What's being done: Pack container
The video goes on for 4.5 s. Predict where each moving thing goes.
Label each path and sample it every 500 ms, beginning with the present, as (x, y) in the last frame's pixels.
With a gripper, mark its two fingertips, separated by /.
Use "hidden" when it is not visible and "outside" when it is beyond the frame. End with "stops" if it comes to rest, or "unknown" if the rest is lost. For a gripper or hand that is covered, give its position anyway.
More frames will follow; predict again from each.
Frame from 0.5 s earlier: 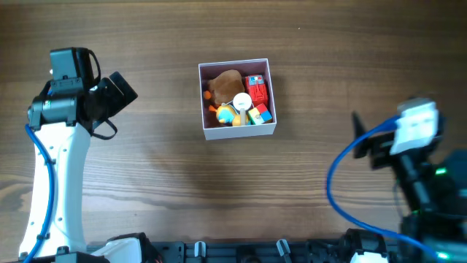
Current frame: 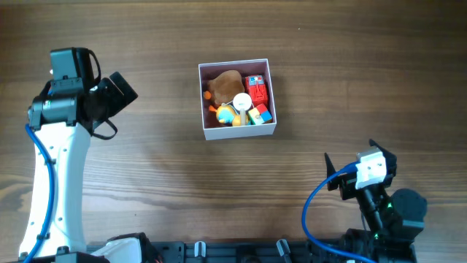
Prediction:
robot's left gripper: (95, 115)/(127, 91) (95, 115)/(127, 91) (95, 115)/(127, 91) (94, 115)/(126, 91) (70, 127)/(106, 101) (117, 148)/(150, 137) (124, 151)/(156, 143) stops
robot's right gripper: (327, 154)/(367, 141) (319, 159)/(356, 147) stops

